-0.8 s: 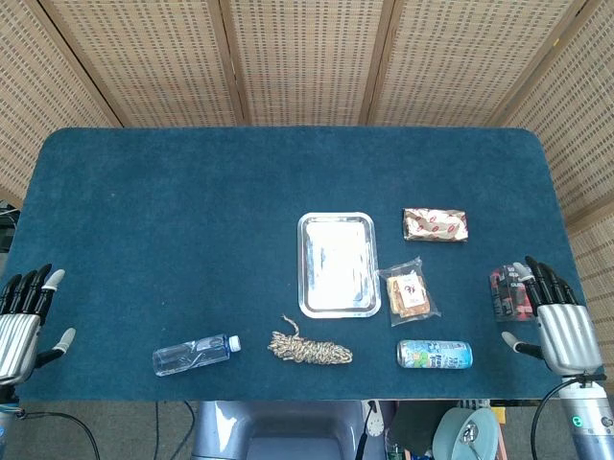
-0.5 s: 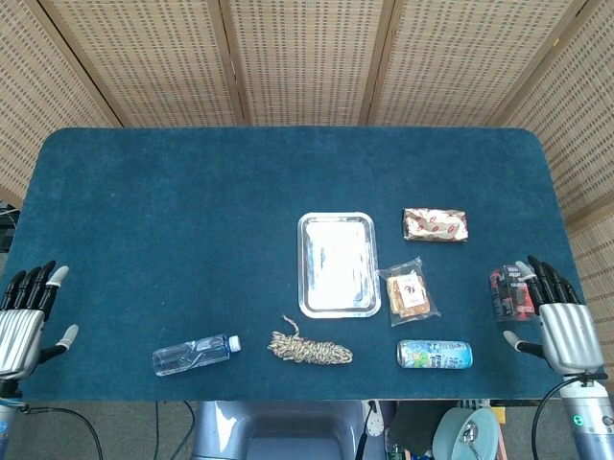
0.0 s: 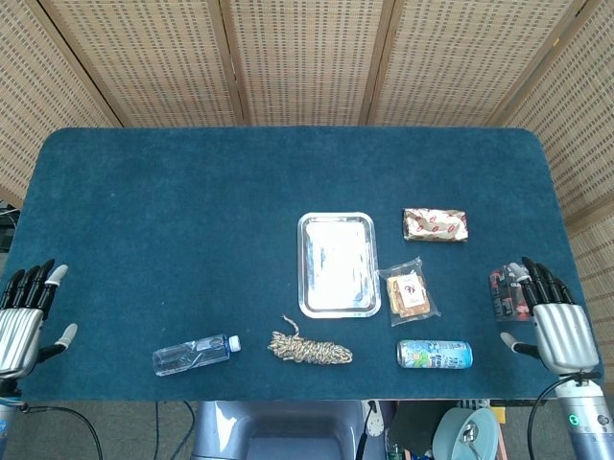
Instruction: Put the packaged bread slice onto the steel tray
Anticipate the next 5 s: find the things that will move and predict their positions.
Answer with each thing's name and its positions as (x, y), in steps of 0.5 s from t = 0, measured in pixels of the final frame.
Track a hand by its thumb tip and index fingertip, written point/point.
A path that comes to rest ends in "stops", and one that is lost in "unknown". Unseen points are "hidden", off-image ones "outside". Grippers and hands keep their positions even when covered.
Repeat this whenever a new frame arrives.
packaged bread slice: (409, 292) (409, 292) (409, 292) (409, 292) (409, 292) (409, 292) (409, 292) (409, 296) (403, 299) (397, 294) (375, 286)
left robot hand: (74, 327)/(64, 267) (70, 329)/(60, 269) (70, 326)/(60, 267) (68, 324)/(58, 265) (66, 322)/(54, 264) (63, 320)/(51, 261) (59, 321)/(47, 262) (56, 322)/(44, 263) stops
right robot hand: (504, 335)/(512, 264) (487, 333)/(486, 263) (462, 324)/(449, 257) (446, 322)/(428, 258) (436, 321)/(416, 260) (426, 320)/(405, 261) (422, 322)/(402, 263) (419, 320)/(404, 271) (414, 318)/(399, 273) (411, 312)/(391, 268) (391, 303)/(368, 260)

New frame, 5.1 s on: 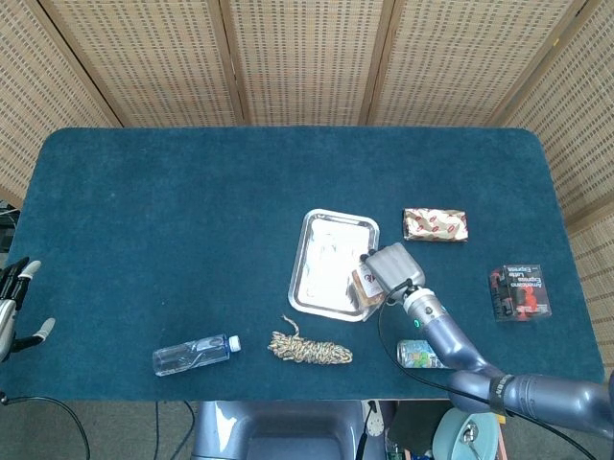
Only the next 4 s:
packaged bread slice: (370, 285) (347, 273) (334, 268) stops
left robot hand: (51, 321)/(38, 263) (43, 320)/(27, 263) (37, 321)/(19, 264) (32, 323)/(12, 265) (35, 322)/(16, 265) (44, 319)/(29, 260) (60, 318)/(50, 258) (71, 320)/(66, 260) (75, 325)/(69, 264)
right robot hand: (386, 301)/(363, 258) (362, 288)/(338, 247) (349, 281)/(324, 241) (347, 278)/(319, 238) (366, 280)/(330, 231) (418, 297)/(388, 235) (473, 314)/(464, 246) (515, 329)/(522, 258) (528, 336)/(540, 267)

